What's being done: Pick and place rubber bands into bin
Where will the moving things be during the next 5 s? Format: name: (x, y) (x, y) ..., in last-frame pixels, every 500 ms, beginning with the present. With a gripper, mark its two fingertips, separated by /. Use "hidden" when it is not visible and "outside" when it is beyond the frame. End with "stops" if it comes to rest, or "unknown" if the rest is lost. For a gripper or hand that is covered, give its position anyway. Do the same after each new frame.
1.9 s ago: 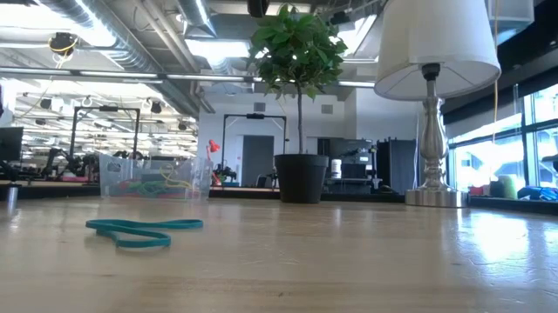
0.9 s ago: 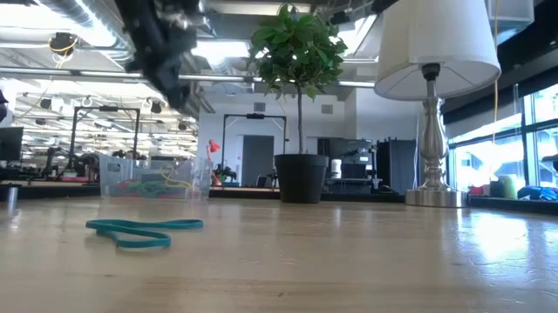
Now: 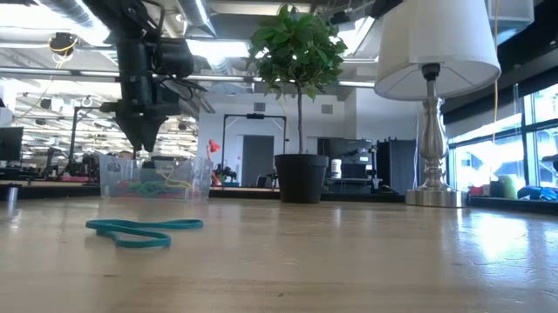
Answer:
red rubber band: hidden hidden hidden hidden hidden hidden hidden hidden (505, 142) (431, 59) (417, 58)
robot's left gripper: (140, 150)/(149, 152) (161, 134)/(168, 132) (204, 85)/(203, 82) (191, 54)/(189, 50) (186, 43)/(184, 39) (188, 42)/(187, 37) (188, 42)/(187, 37) (188, 42)/(187, 37) (253, 18)/(253, 12) (381, 5)/outside (393, 34)/outside
robot's right gripper: (355, 1)/(371, 20) (496, 89)/(496, 93) outside outside outside outside outside outside (503, 74)/(503, 74) outside outside

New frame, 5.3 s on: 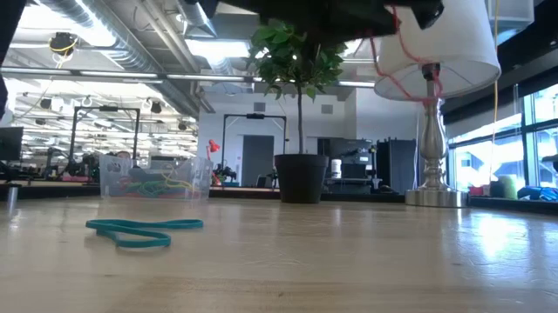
red rubber band: (405, 57) (325, 95) (244, 132) (164, 170) (164, 171) (164, 171) (163, 176) (161, 180) stops
robot's left gripper: (398, 28)/(399, 26) (264, 47)/(264, 47) (194, 104)/(194, 104) (184, 145)/(184, 145) (185, 148)/(185, 148) (186, 148)/(186, 148) (187, 147)/(187, 147) (187, 147)/(187, 147) (192, 130)/(189, 131) (208, 99)/(199, 102) (215, 148)/(205, 149)
robot's right gripper: outside (347, 28)/(350, 40) (346, 46)/(351, 56) (351, 54)/(351, 55) (384, 83)/(384, 83) (435, 70)/(435, 70) (454, 70)/(454, 70) (446, 74)/(444, 77) stops

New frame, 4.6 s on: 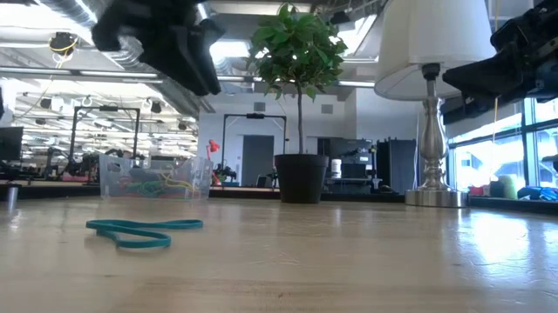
teal rubber band: (144, 232) (144, 232) (144, 231) (167, 192) (200, 120) (183, 145) (166, 171) (158, 182) (156, 184) stops
robot's left gripper: (216, 94)/(207, 97) (211, 172)/(202, 173) (190, 226)/(184, 228) (224, 154)/(224, 154) (198, 69)/(198, 69) (177, 105)/(177, 105) (175, 164)/(175, 164) (184, 161)/(184, 162) (186, 108)/(191, 111) (207, 85)/(208, 80) (182, 81)/(175, 74)

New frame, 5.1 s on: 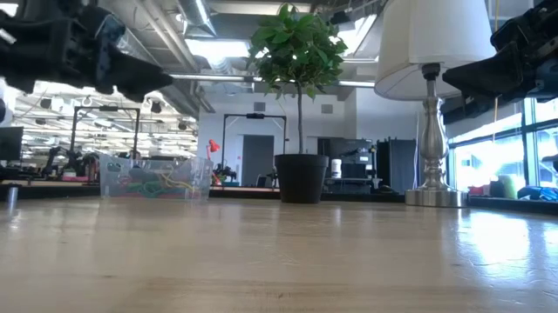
robot's left gripper: (175, 80)/(165, 72) (156, 83)/(142, 72) (155, 67)/(142, 56) (147, 46)/(133, 34) (145, 65)/(131, 54) (147, 73)/(135, 65) stops

